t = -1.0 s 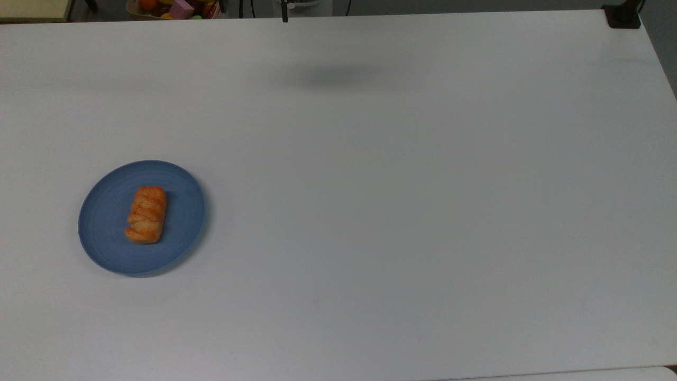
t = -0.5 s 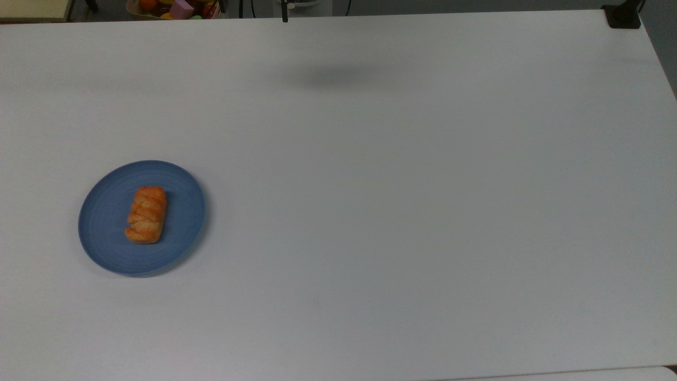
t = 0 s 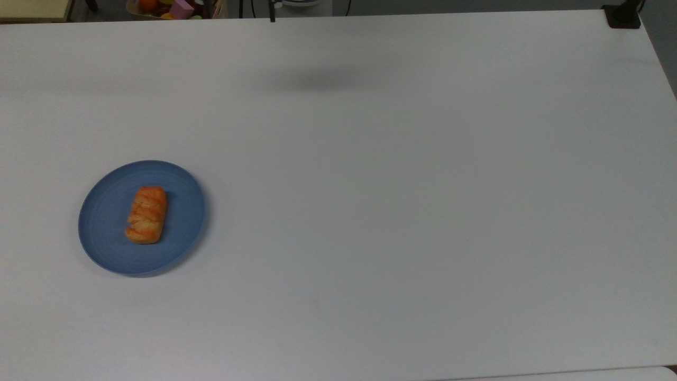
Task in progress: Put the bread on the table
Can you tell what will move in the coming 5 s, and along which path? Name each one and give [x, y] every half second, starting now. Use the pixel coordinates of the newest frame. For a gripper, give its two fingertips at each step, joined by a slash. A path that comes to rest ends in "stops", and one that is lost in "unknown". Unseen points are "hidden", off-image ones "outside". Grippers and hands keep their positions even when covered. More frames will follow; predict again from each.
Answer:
golden-brown bread pastry: [147, 215] [147, 215] [147, 215] [147, 215] [147, 215] [147, 215] [147, 215] [143, 216] [138, 216] [158, 203] [221, 201]
gripper: [211, 16]/[268, 19] [137, 44]/[194, 47] [97, 97]/[153, 101] [90, 150]/[144, 155] [102, 189]/[150, 200] [123, 207]/[168, 218] [123, 217]/[162, 226] [131, 220]/[159, 227] [131, 221]/[151, 226] [133, 199]/[155, 203] [207, 200]/[230, 202]

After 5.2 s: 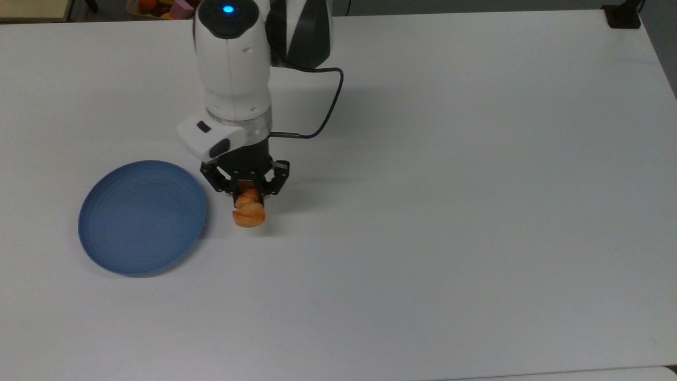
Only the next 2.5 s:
golden-brown bread pastry: [249, 200] [272, 212] [280, 219] stops
gripper: [236, 204]/[258, 206] [268, 222]/[291, 223] [263, 222]/[299, 224] [254, 217]/[302, 221] [238, 141]/[293, 148] [246, 34]/[303, 41]

